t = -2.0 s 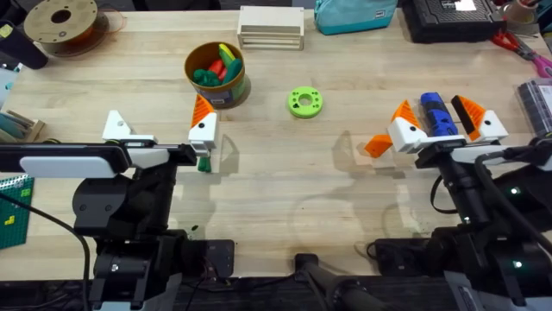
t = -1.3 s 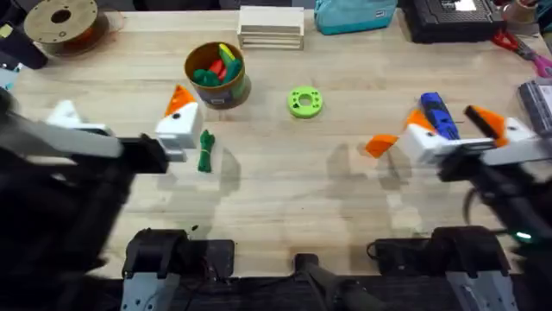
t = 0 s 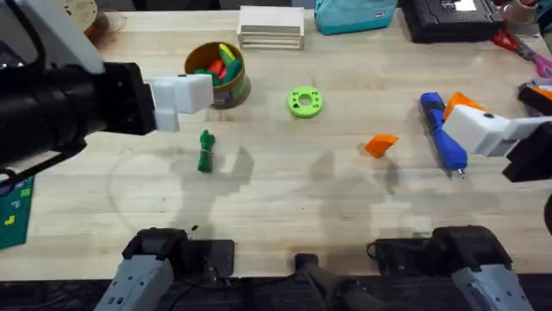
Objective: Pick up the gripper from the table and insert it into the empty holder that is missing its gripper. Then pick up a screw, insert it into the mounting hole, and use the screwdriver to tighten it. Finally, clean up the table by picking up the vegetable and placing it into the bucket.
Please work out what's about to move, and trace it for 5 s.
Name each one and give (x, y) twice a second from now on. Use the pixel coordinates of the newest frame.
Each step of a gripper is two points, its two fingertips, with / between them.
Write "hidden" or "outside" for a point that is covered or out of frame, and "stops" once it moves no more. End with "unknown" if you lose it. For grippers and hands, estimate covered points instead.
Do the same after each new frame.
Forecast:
orange gripper finger piece: (380, 145) (380, 145) (380, 145) (380, 145) (380, 145) (380, 145) (380, 145) (380, 145) (382, 143) (383, 141) (372, 137)
left gripper: (188, 111)/(214, 90) (207, 114)/(248, 121) (227, 117)/(283, 152) (241, 119)/(305, 173) stops
right gripper: (456, 92)/(522, 87) (456, 92)/(521, 88) (456, 92)/(521, 88) (456, 92)/(521, 88) (456, 92)/(521, 88) (403, 124)/(451, 113) (385, 135)/(419, 128) (368, 146)/(386, 144) (369, 145)/(381, 145) (376, 141)/(383, 143) (368, 137)/(372, 141)

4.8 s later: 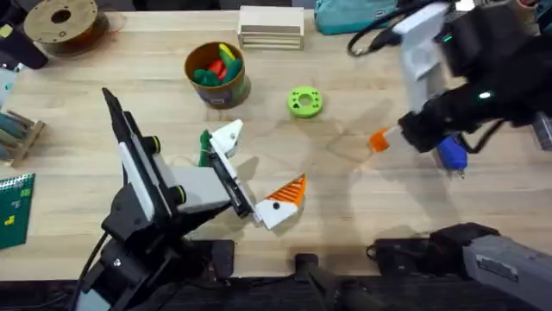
orange gripper finger piece: (384, 139) (354, 135) (325, 130) (282, 134) (264, 138) (258, 140) (245, 135) (241, 134) (244, 136) (244, 136) (259, 148)
left gripper: (241, 119)/(305, 173) (241, 120)/(305, 172) (241, 121)/(305, 172) (241, 125)/(305, 168) (241, 125)/(305, 168) (240, 125)/(304, 167) (234, 122)/(300, 159) (229, 121)/(296, 152) (234, 123)/(299, 159) (234, 123)/(299, 160) (284, 143)/(311, 186)
right gripper: (379, 138)/(384, 142) (350, 134)/(354, 140) (321, 130)/(324, 138) (280, 134)/(283, 142) (263, 137)/(267, 145) (256, 138)/(260, 146) (241, 133)/(246, 142) (235, 132)/(241, 141) (236, 133)/(242, 143) (236, 132)/(242, 143) (236, 124)/(256, 136)

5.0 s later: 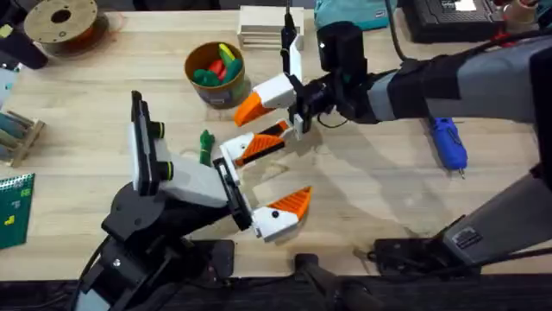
right gripper: (236, 124)/(256, 136) (255, 91)/(264, 115) (266, 68)/(278, 88) (280, 105)/(296, 100) (285, 107)/(300, 101) (289, 109)/(303, 101) (291, 108)/(302, 102) (294, 107)/(300, 103) (297, 101)/(304, 97) (300, 94)/(309, 90) (323, 70)/(337, 73)

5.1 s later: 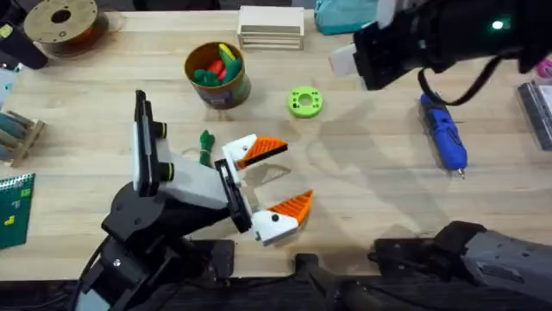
small black screw: (296, 105) (296, 105) (296, 105) (296, 105) (296, 105) (296, 105) (296, 105) (296, 104) (307, 87) (349, 86) (323, 125)
right gripper: (330, 62)/(346, 67) (320, 77)/(336, 79) (291, 102)/(310, 100) (287, 108)/(307, 101) (286, 110)/(305, 102) (288, 108)/(303, 103) (290, 107)/(300, 104) (293, 105)/(299, 103) (303, 84)/(309, 84) (347, 85)/(351, 84) (324, 122)/(328, 122)

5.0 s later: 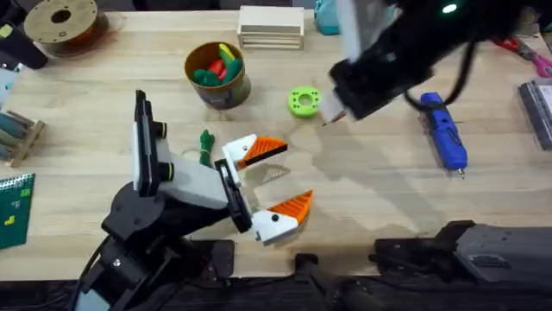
small black screw: (325, 124) (291, 130) (256, 136) (248, 144) (246, 146) (245, 147) hidden hidden hidden hidden (246, 148)
right gripper: (326, 122)/(330, 122) (291, 127)/(295, 127) (256, 132)/(260, 131) (248, 140)/(252, 139) (244, 143)/(249, 142) (242, 145)/(247, 144) (241, 147)/(246, 146) (241, 148)/(247, 147) (239, 151)/(247, 148) (230, 155)/(248, 144) (244, 168)/(271, 141)

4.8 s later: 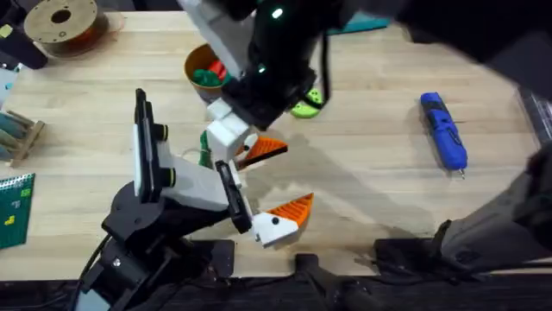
orange gripper finger piece: (263, 151) (263, 151) (263, 150) (271, 162) (276, 170) stops
small black screw: (246, 148) (246, 148) (246, 148) (252, 161) (255, 170) stops
blue electric screwdriver: (444, 132) (444, 132) (444, 132) (444, 132) (444, 132) (444, 132) (444, 132) (444, 132) (455, 125) (477, 100) (435, 72)
left gripper: (287, 148)/(314, 193) (287, 147)/(314, 193) (287, 147)/(313, 193) (294, 159)/(305, 179) (299, 167)/(300, 169) stops
right gripper: (219, 159)/(249, 137) (282, 182)/(304, 146) (346, 205)/(358, 155) (369, 212)/(379, 156) (377, 169)/(394, 143) (405, 121)/(425, 116) (415, 122)/(438, 112) (419, 124)/(442, 114) (433, 111)/(457, 105) (459, 81)/(485, 77) (426, 44)/(461, 37)

